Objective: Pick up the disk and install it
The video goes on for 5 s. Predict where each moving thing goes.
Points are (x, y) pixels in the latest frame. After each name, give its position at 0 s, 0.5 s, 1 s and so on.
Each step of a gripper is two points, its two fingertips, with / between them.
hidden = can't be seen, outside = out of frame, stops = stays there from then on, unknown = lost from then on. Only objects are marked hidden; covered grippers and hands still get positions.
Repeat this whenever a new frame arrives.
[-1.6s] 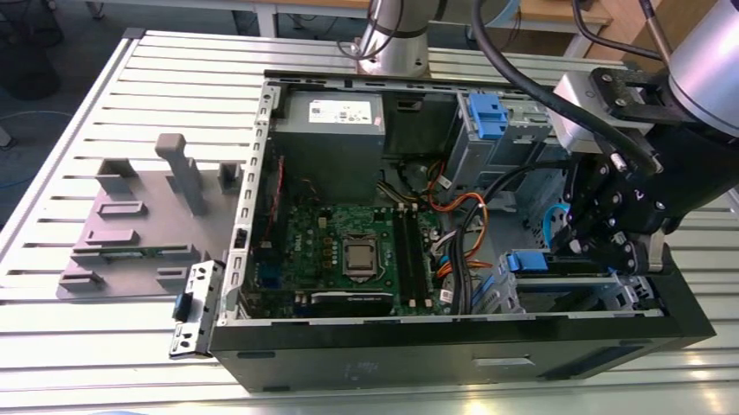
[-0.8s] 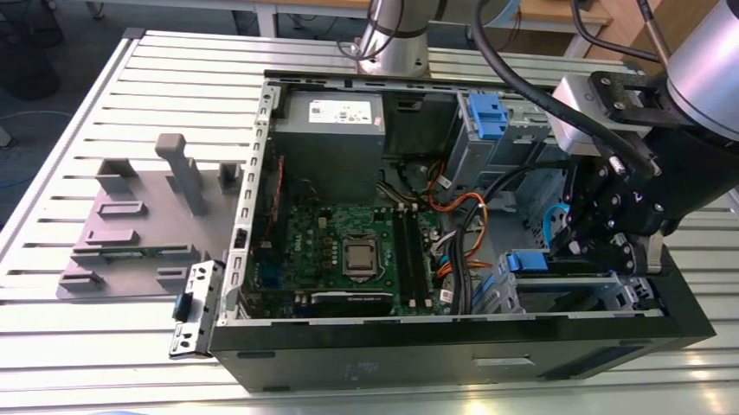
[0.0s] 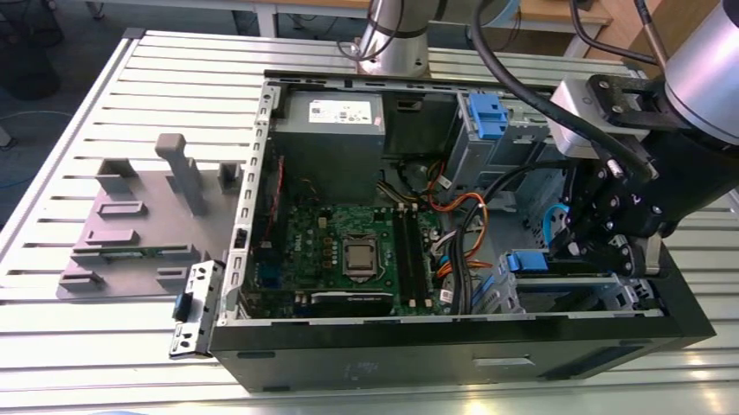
gripper: (559, 251)/(559, 252) (559, 252)/(559, 252) (559, 252)/(559, 253) (561, 253)/(561, 253) (565, 253)/(566, 253) (570, 253)/(570, 253) (575, 253)/(575, 253) (578, 253)/(578, 253) stops

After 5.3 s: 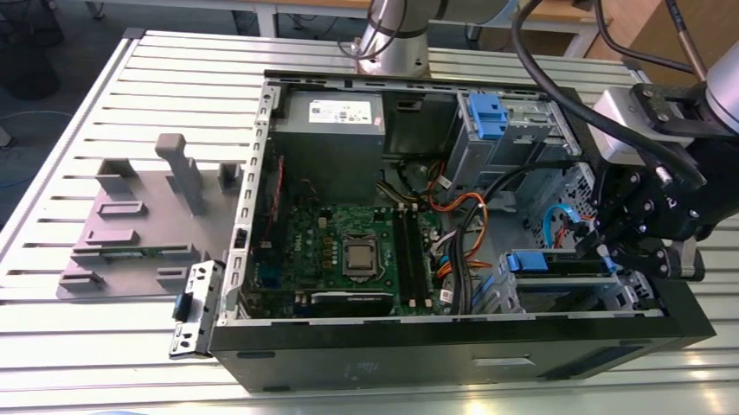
gripper: (586, 253)/(586, 253) (591, 253)/(591, 253) (596, 253)/(596, 253) (600, 253)/(600, 253) (604, 253)/(604, 253) (605, 253)/(605, 253) (605, 252)/(606, 254) (602, 245)/(609, 262) (601, 238)/(612, 268) (603, 237)/(614, 266) (603, 232)/(614, 261)

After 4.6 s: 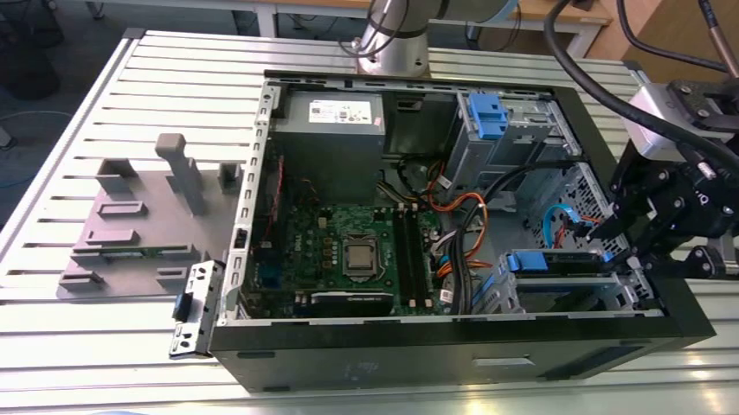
gripper: (603, 236)/(614, 265) (603, 231)/(614, 261) (600, 225)/(610, 253) (597, 218)/(607, 246) (596, 215)/(607, 243) stops

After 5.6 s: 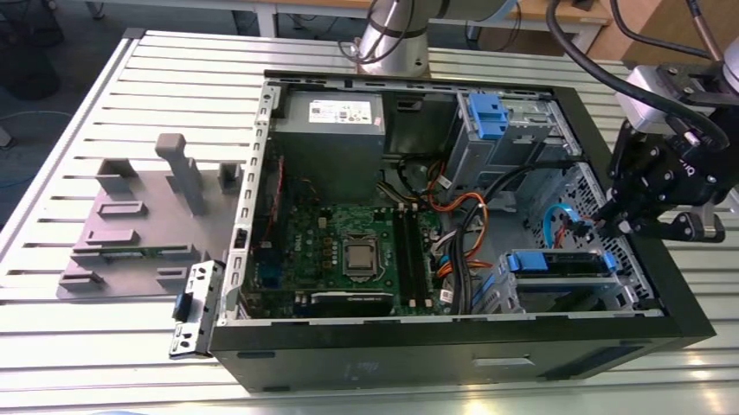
gripper: (601, 218)/(607, 234) (603, 223)/(606, 229) (603, 223)/(606, 229) (601, 224)/(603, 231) (596, 228)/(599, 235) (594, 235)/(597, 242) (594, 240)/(596, 248) (592, 244)/(595, 251) (590, 246)/(592, 253) (586, 246)/(589, 254) (583, 247)/(586, 254)

